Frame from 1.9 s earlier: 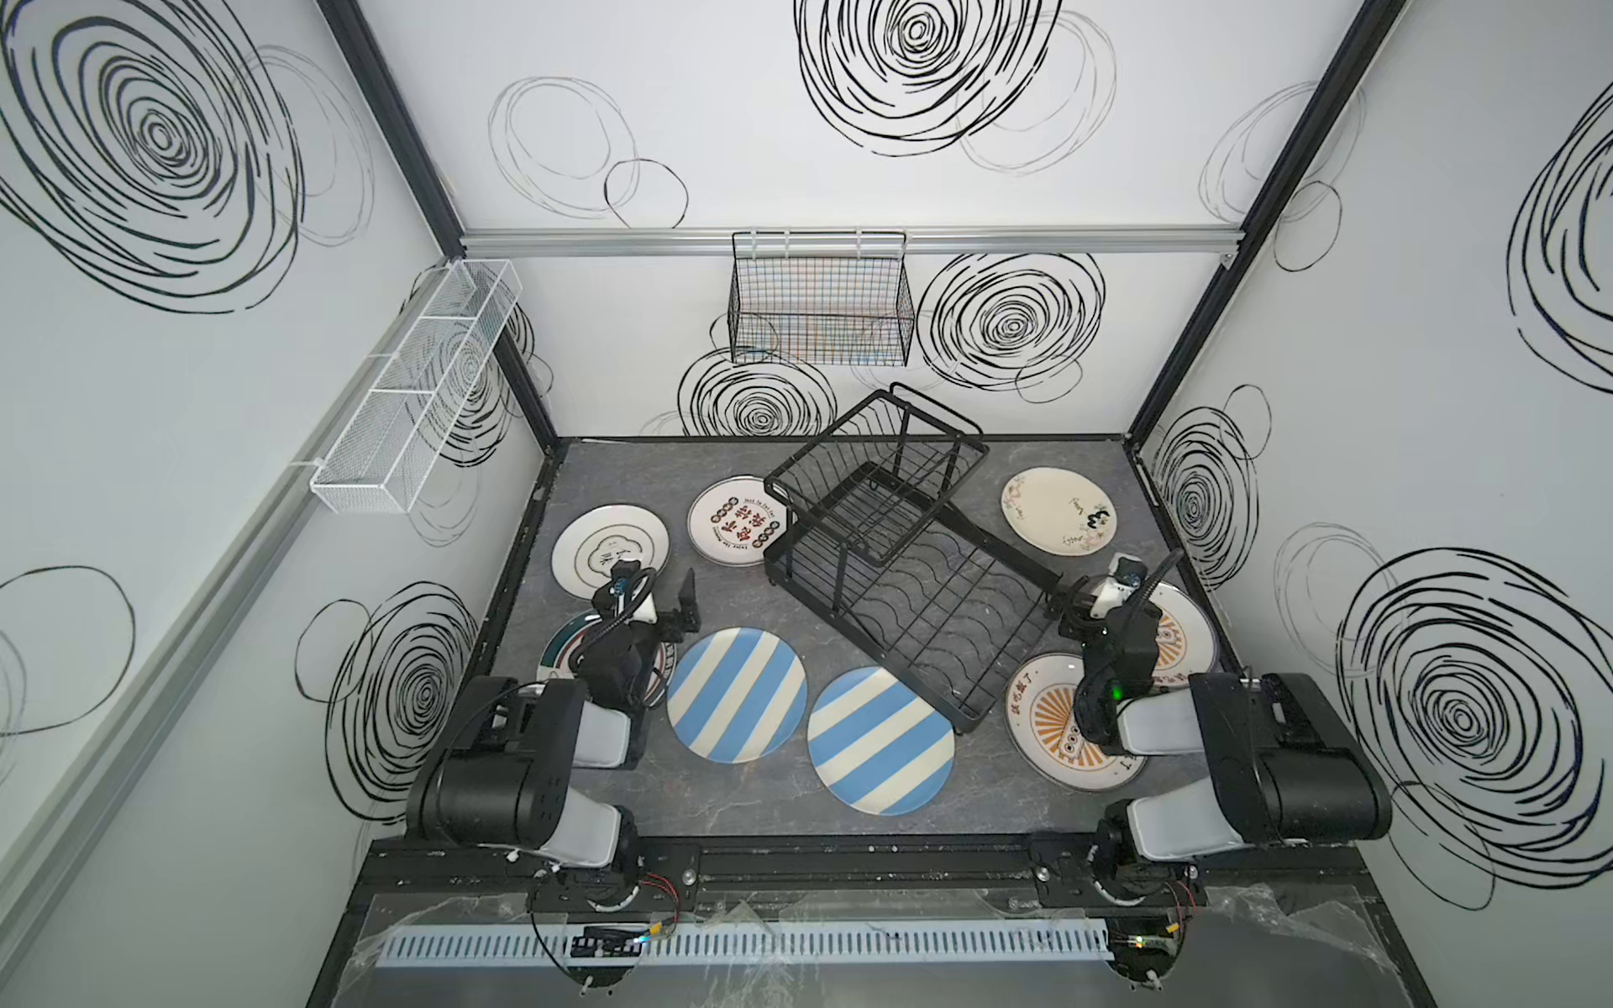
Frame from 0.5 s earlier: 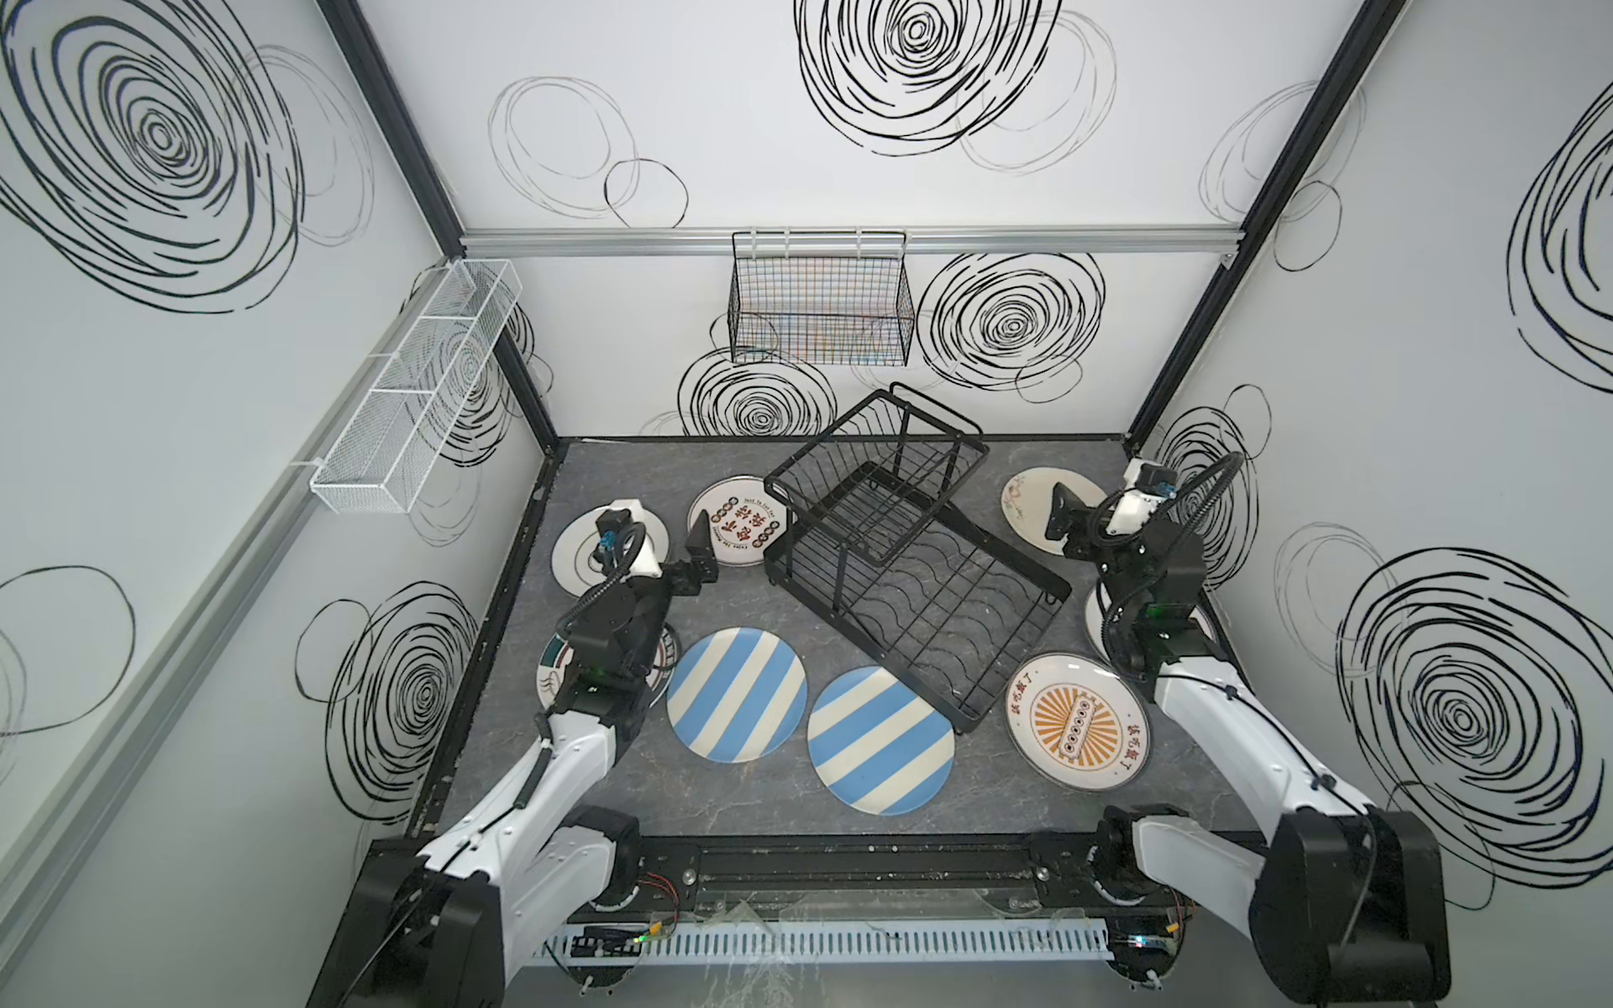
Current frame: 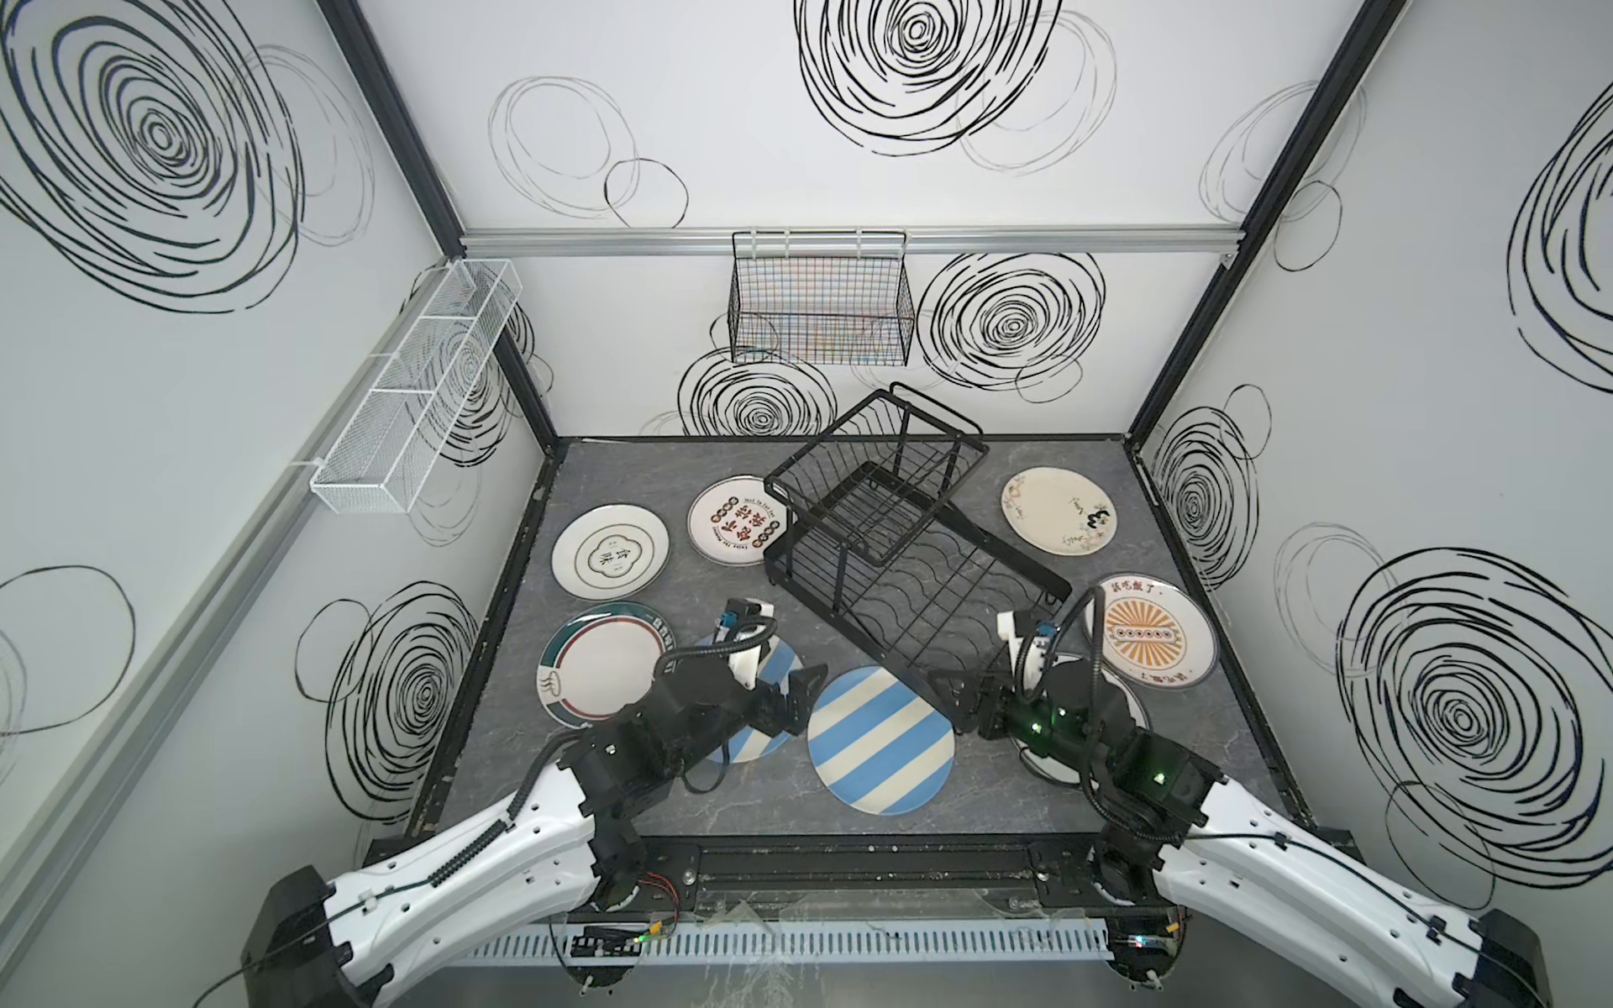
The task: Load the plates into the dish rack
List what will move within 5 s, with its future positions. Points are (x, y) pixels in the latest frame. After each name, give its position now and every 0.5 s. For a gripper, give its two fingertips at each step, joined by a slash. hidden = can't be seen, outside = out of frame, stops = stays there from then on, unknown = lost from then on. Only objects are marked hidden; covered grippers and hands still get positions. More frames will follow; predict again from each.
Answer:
robot's left gripper: (771, 645)/(824, 666) (769, 689)/(821, 709) (782, 694)/(832, 715) (791, 704)/(839, 729) (801, 722)/(846, 749) (807, 710)/(854, 740) (804, 696)/(852, 724) (827, 675)/(873, 707) (831, 689)/(875, 726) (825, 701)/(868, 737) (832, 721)/(871, 761)
robot's right gripper: (927, 678)/(960, 677) (916, 754)/(955, 767) (936, 758)/(965, 778) (929, 764)/(959, 783) (927, 765)/(947, 782) (925, 752)/(936, 772) (926, 755)/(937, 776) (930, 750)/(943, 773) (943, 761)/(970, 782) (937, 750)/(963, 769) (929, 750)/(948, 765)

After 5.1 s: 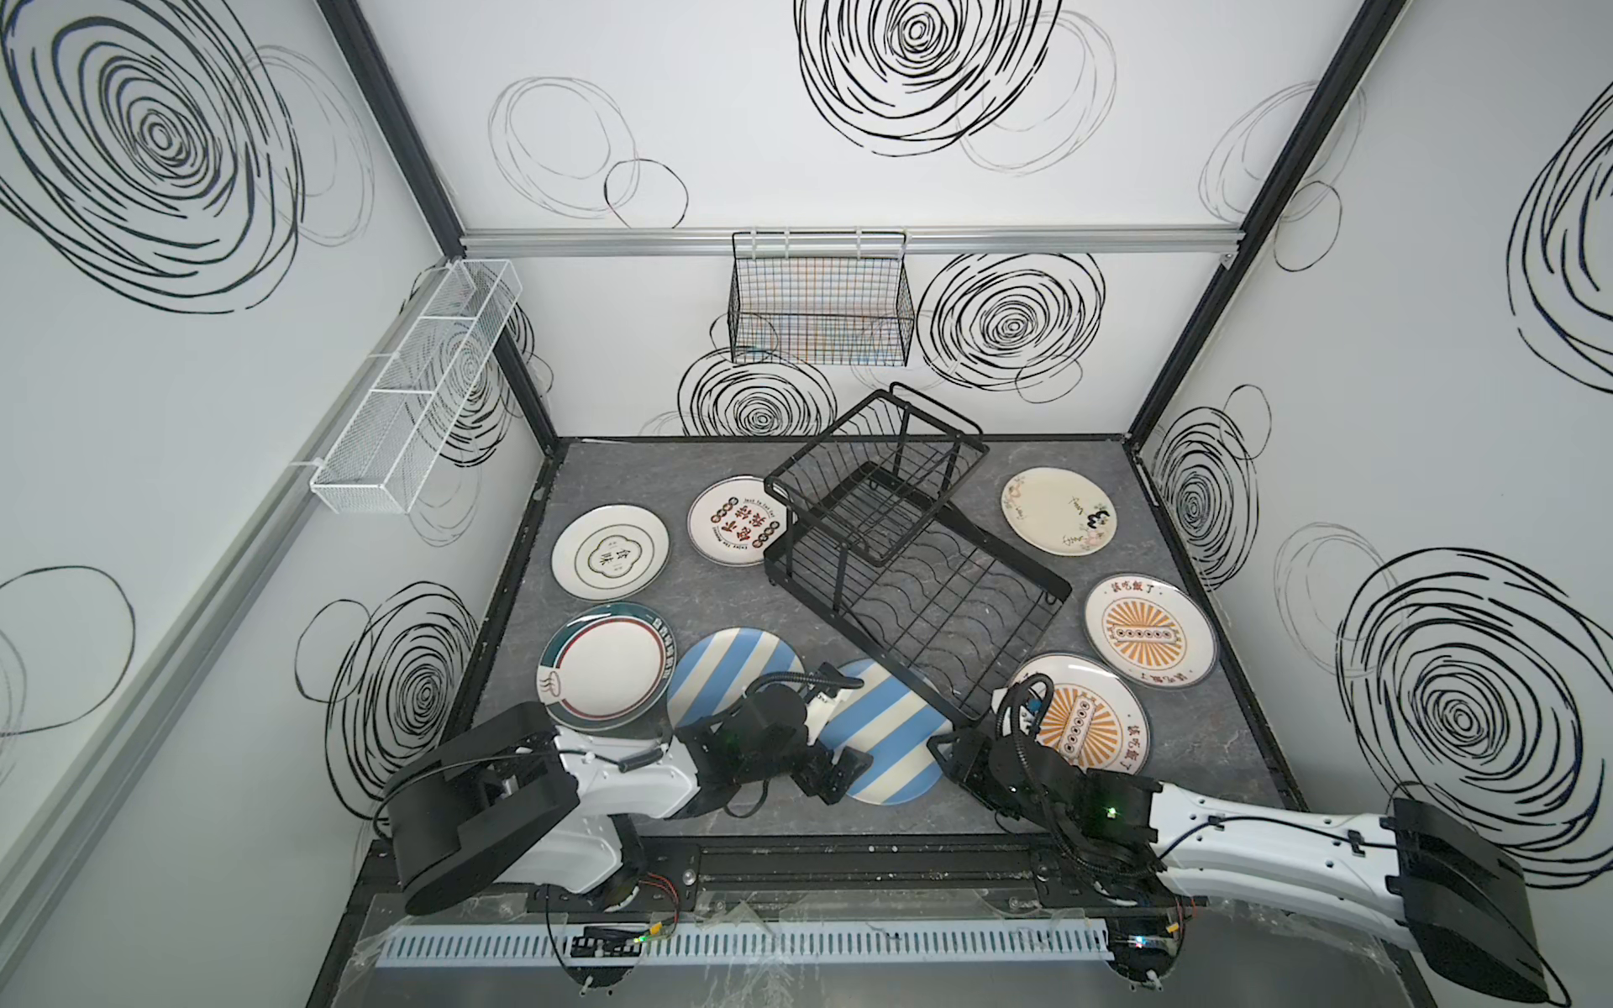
blue and white striped plate: (880, 733) (880, 733) (877, 734) (872, 738) (874, 739) (869, 743) (855, 740) (856, 692) (886, 652) (932, 617) (988, 572)
robot's left gripper: (833, 722)/(872, 763) (847, 746)/(882, 794) (862, 773)/(892, 825) (873, 802)/(899, 860) (856, 738)/(891, 785) (792, 684)/(838, 704) (770, 657)/(818, 670) (744, 630)/(793, 641) stops
robot's right gripper: (929, 750)/(946, 764) (929, 760)/(938, 771) (924, 759)/(936, 774) (931, 770)/(932, 770) (935, 773)/(935, 773) (932, 771)/(933, 771) (917, 757)/(917, 757) (905, 697)/(905, 698) (947, 677)/(947, 677) (984, 621)/(985, 621) (1042, 583)/(1042, 583)

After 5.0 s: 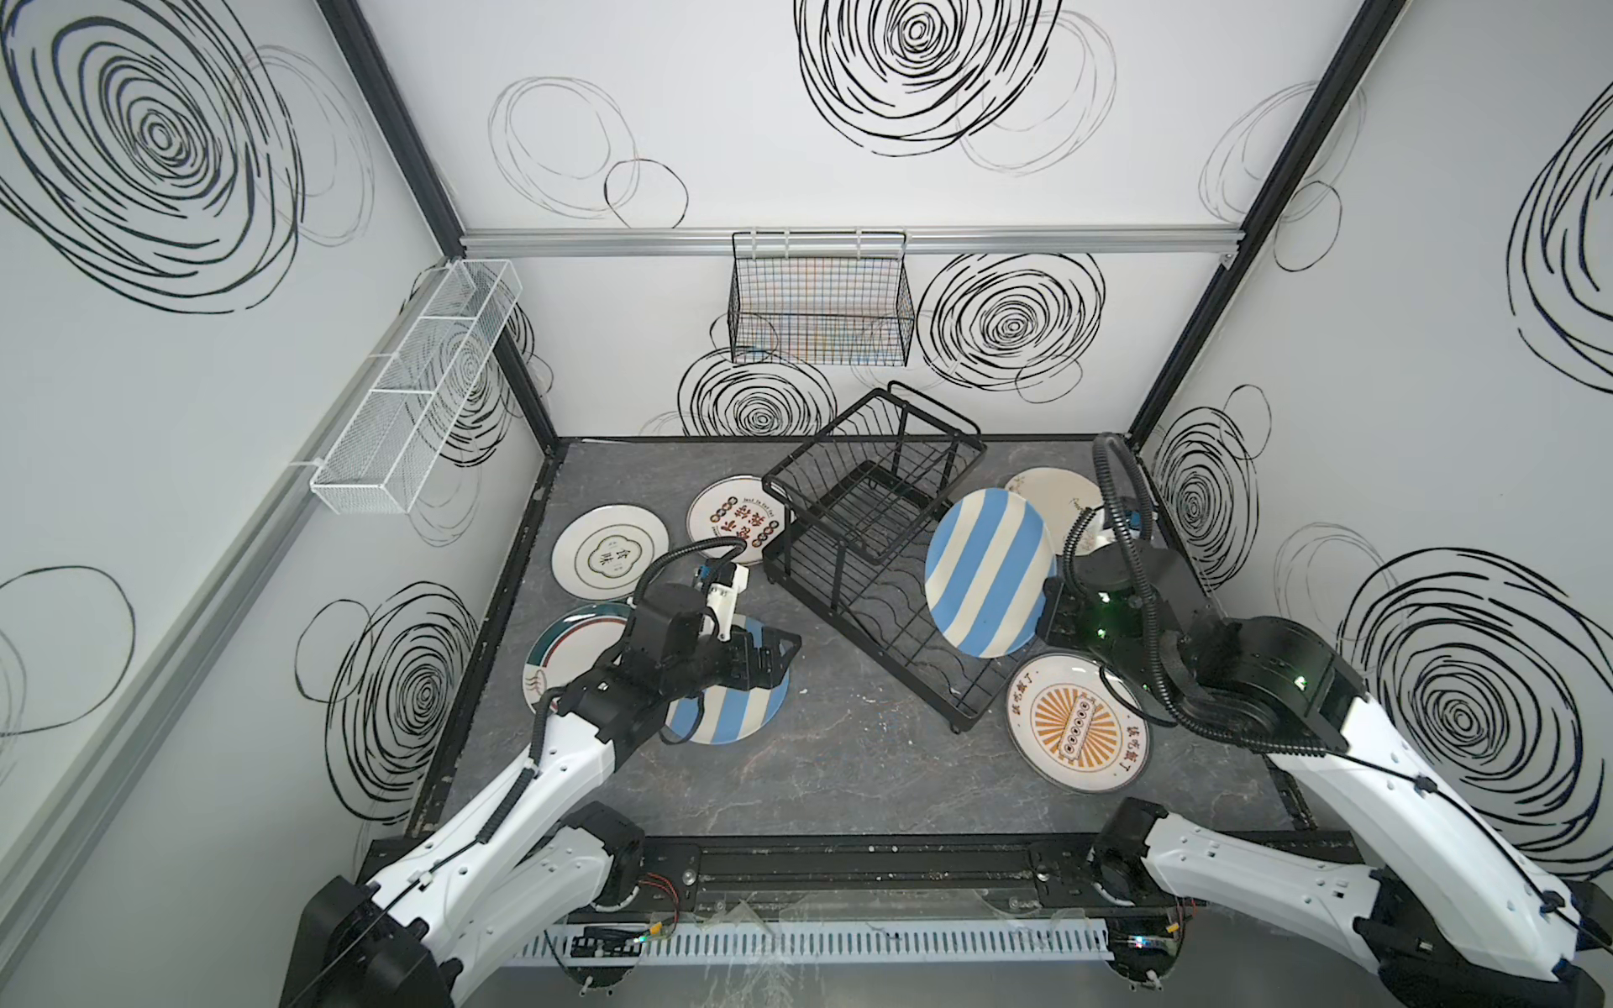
blue and white striped plate: (988, 572) (1053, 484) (1020, 414) (974, 392) (958, 389) (947, 398) (947, 399) (955, 387) (957, 381) (947, 391) (935, 394)
robot's right gripper: (1042, 583)/(1042, 583) (1101, 495)/(1101, 495) (1084, 403)/(1084, 403) (1027, 412)/(1027, 411) (1019, 397)/(1019, 397) (1003, 403)/(1003, 403) (1005, 403)/(1005, 403) (1013, 390)/(1013, 390) (1008, 391)/(1009, 390) (1001, 396)/(1001, 395) (989, 398)/(989, 398)

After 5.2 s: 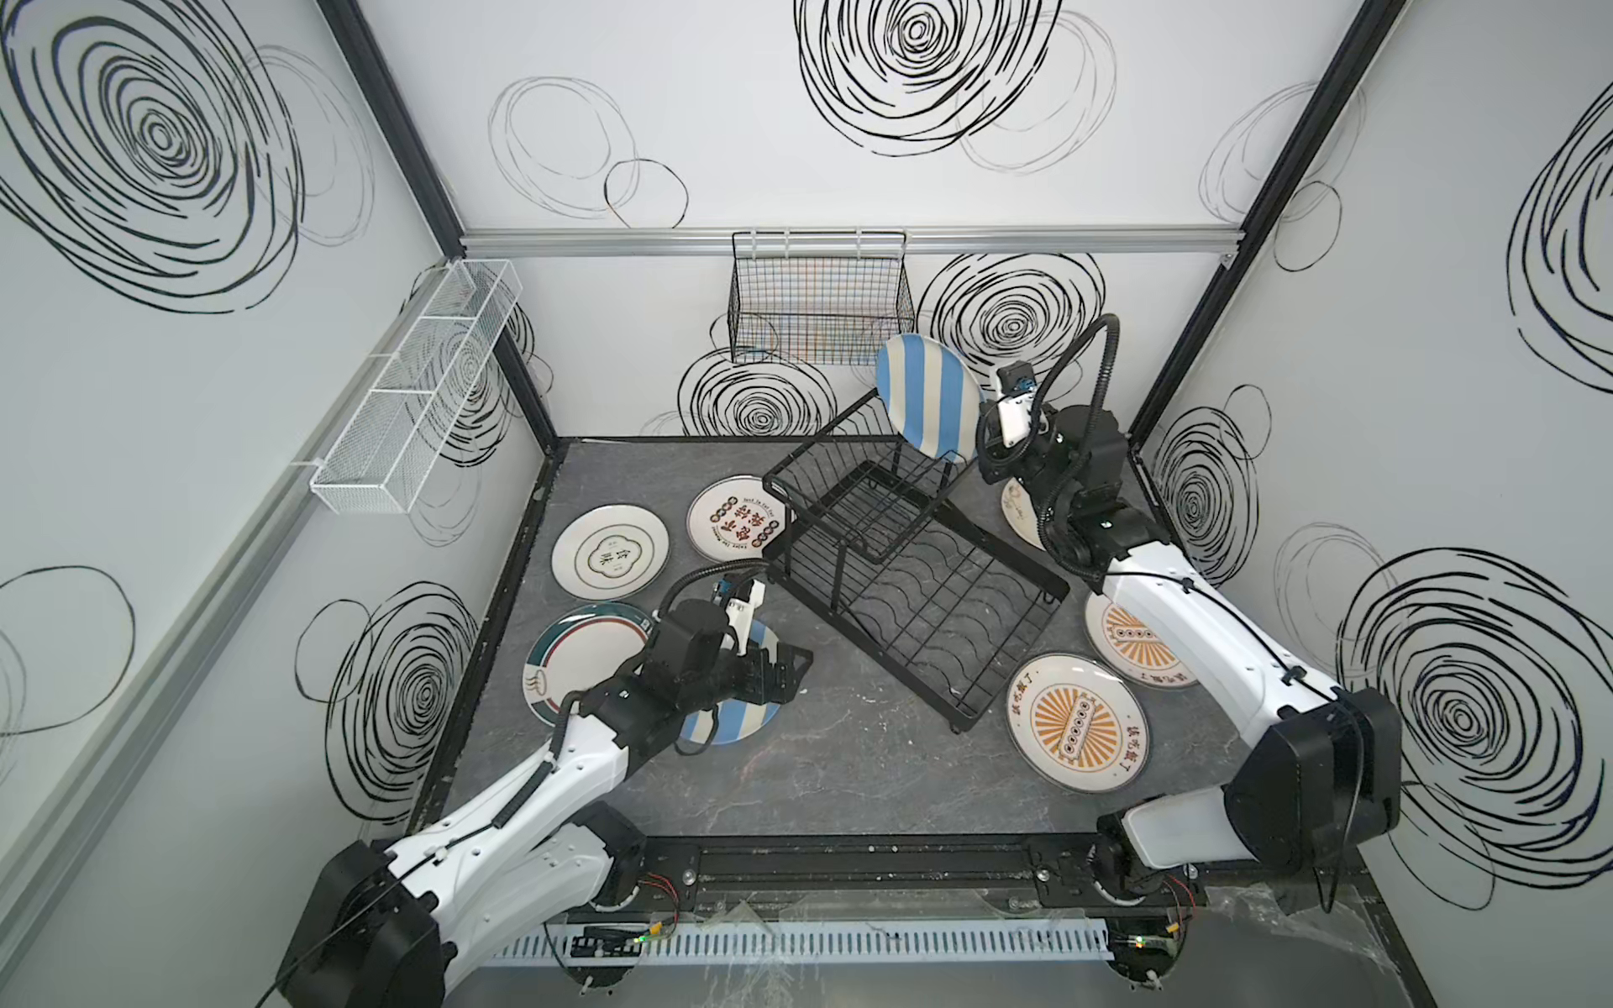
blue and white striped plate: (723, 680) (723, 680) (723, 680) (723, 680) (723, 680) (723, 680) (732, 694) (750, 718) stops
robot's left gripper: (762, 647)/(812, 657) (759, 644)/(809, 654) (749, 640)/(800, 647) (732, 641)/(785, 644) (746, 676)/(799, 682) (754, 697)/(806, 709) (768, 721)/(817, 735) (813, 746)/(861, 768) (714, 660)/(762, 646) (692, 678)/(744, 661) (699, 689)/(748, 672)
robot's right gripper: (983, 403)/(983, 403) (977, 408)/(985, 404) (966, 392)/(1010, 375) (962, 413)/(1019, 391) (943, 557)/(989, 541) (871, 736)/(911, 714) (856, 728)/(899, 718) (865, 719)/(902, 717) (825, 745)/(861, 741) (809, 737)/(841, 733) (801, 736)/(829, 733)

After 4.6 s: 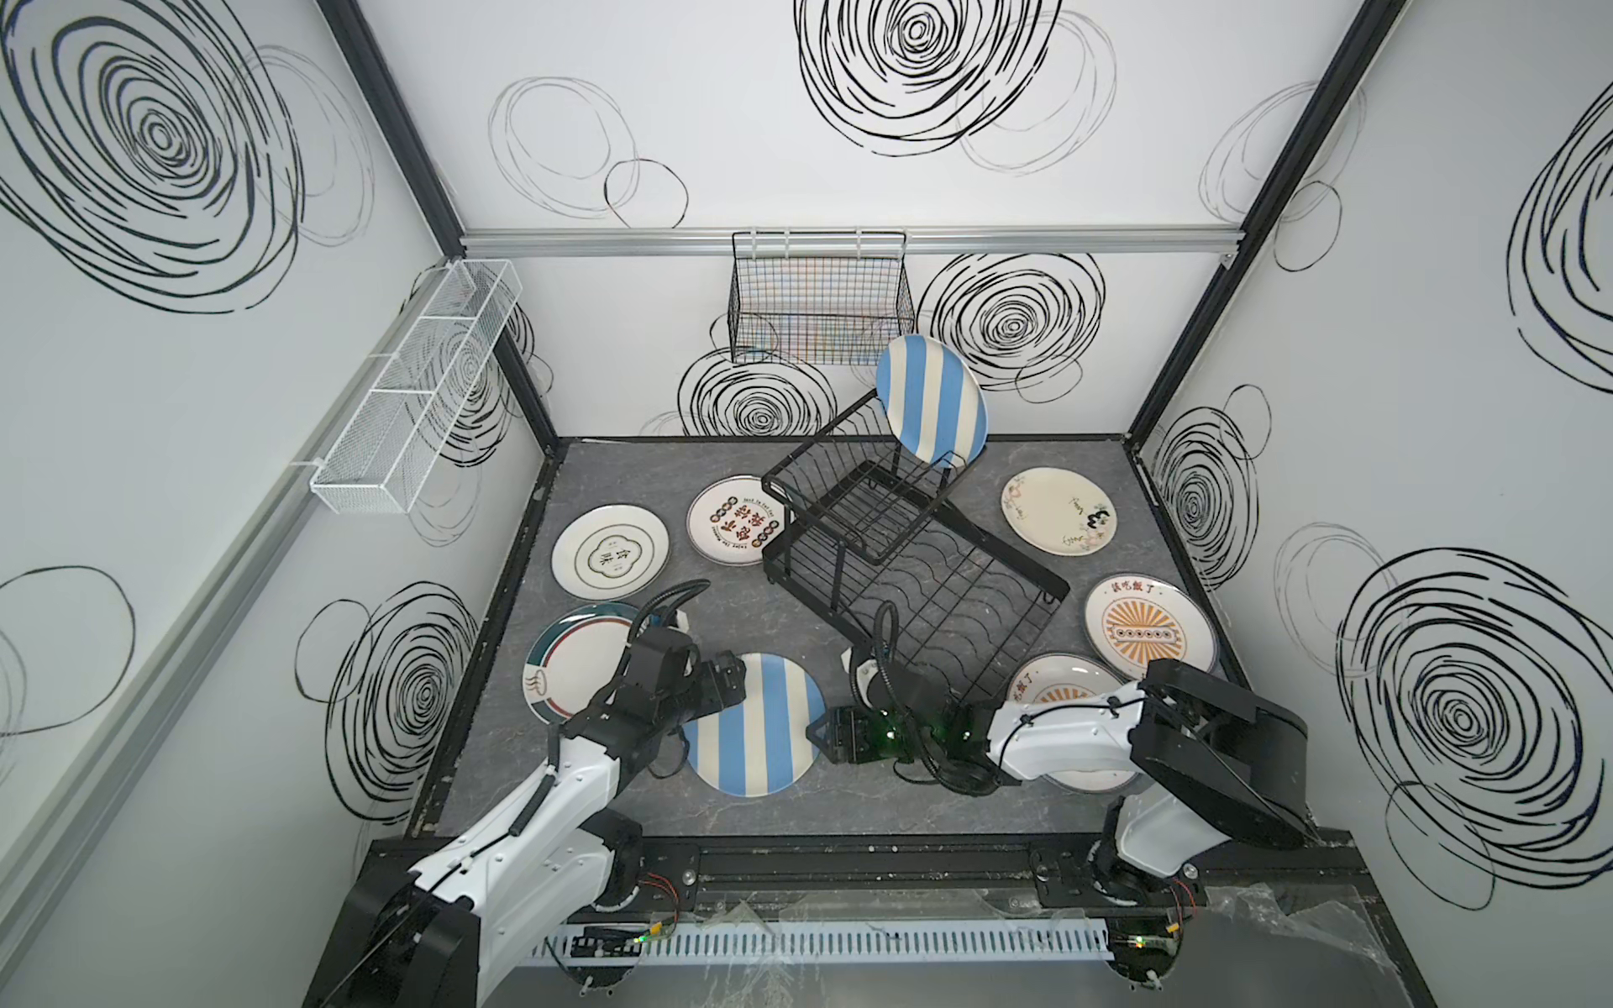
blue and white striped plate: (756, 726) (758, 726) (763, 724) (776, 713) (809, 688) (853, 612) (943, 452) (958, 401) (953, 394) (948, 395) (941, 403)
robot's left gripper: (692, 684)/(744, 666) (700, 689)/(750, 672) (709, 694)/(758, 678) (714, 688)/(763, 675) (703, 655)/(754, 640) (675, 634)/(727, 619) (681, 631)/(731, 615) (690, 617)/(738, 610) stops
robot's right gripper: (808, 737)/(840, 733) (803, 734)/(829, 732) (813, 722)/(822, 722) (822, 699)/(824, 699) (856, 681)/(857, 680) (908, 607)/(910, 606) (1001, 447)/(1003, 447) (1007, 402)/(1009, 401) (996, 390)/(998, 389) (991, 398)/(992, 397) (988, 400)/(990, 399)

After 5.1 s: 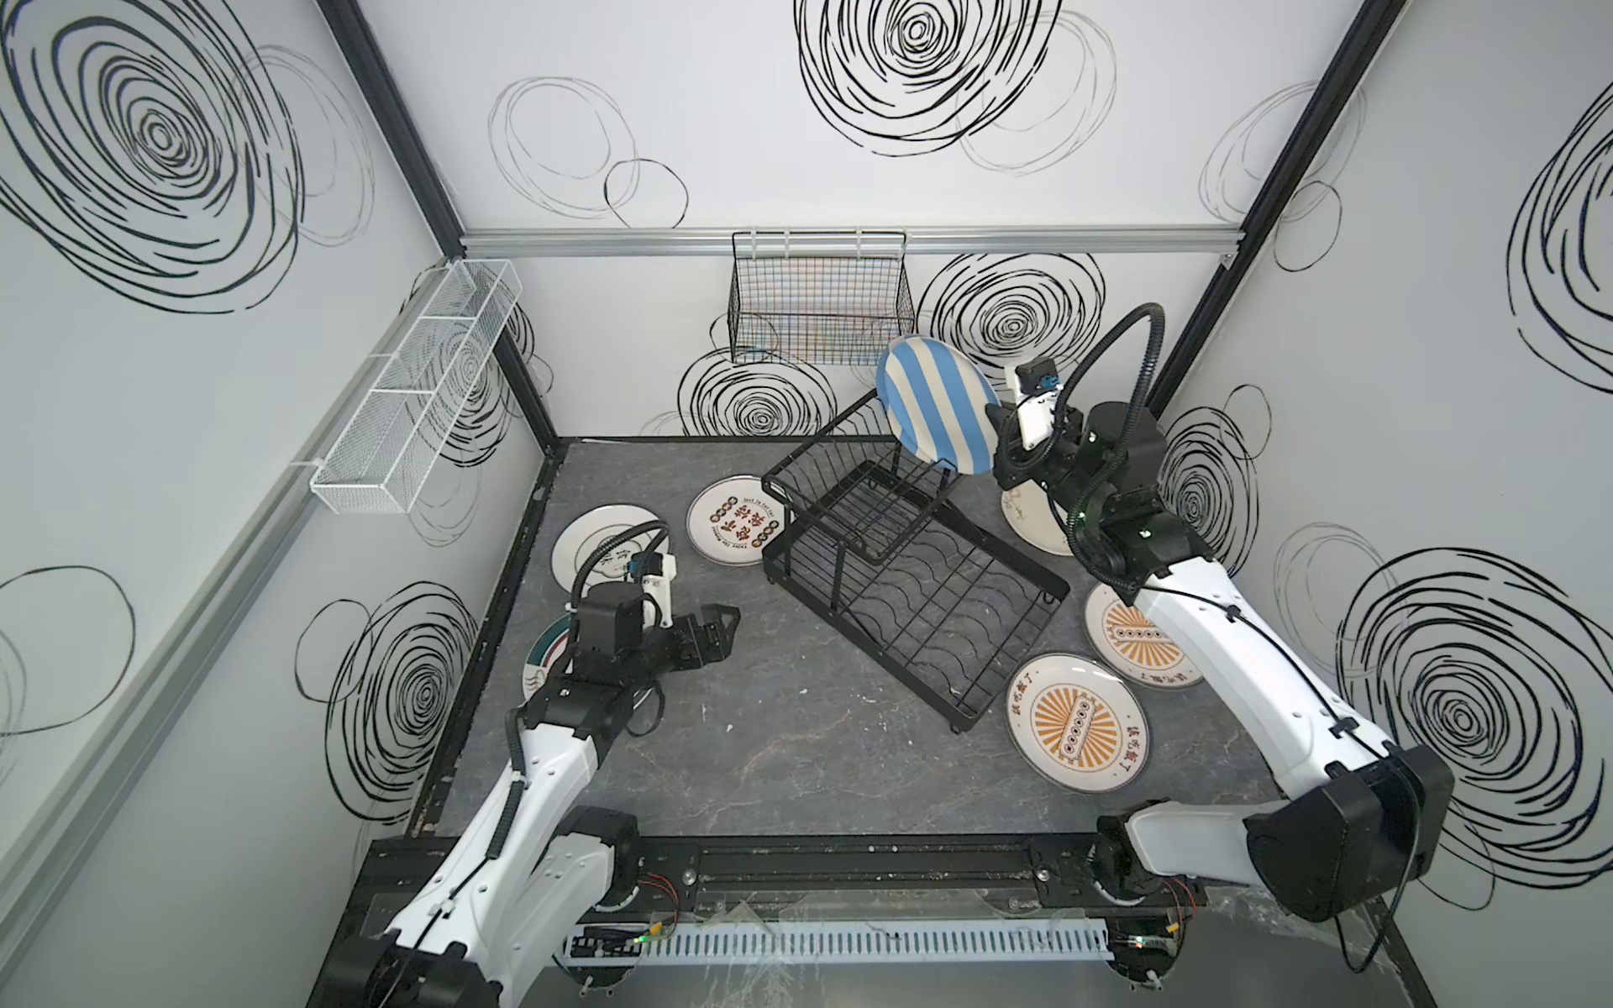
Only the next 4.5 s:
white plate with green rim: (592, 665) (592, 665) (592, 665) (592, 665) (592, 665) (592, 665) (616, 670) (670, 680) (683, 685) (683, 685)
robot's left gripper: (690, 620)/(739, 614) (687, 621)/(737, 614) (660, 639)/(714, 621) (646, 640)/(699, 616) (636, 652)/(690, 626) (635, 668)/(688, 640) (664, 674)/(714, 649) (733, 690)/(784, 676) (671, 594)/(724, 578) (648, 618)/(694, 598)
robot's right gripper: (986, 406)/(988, 405) (975, 406)/(976, 405) (959, 411)/(963, 409) (938, 405)/(974, 386) (967, 408)/(1013, 385) (943, 521)/(981, 494) (892, 593)/(927, 562) (865, 627)/(898, 598) (803, 752)/(839, 725) (756, 723)/(792, 713)

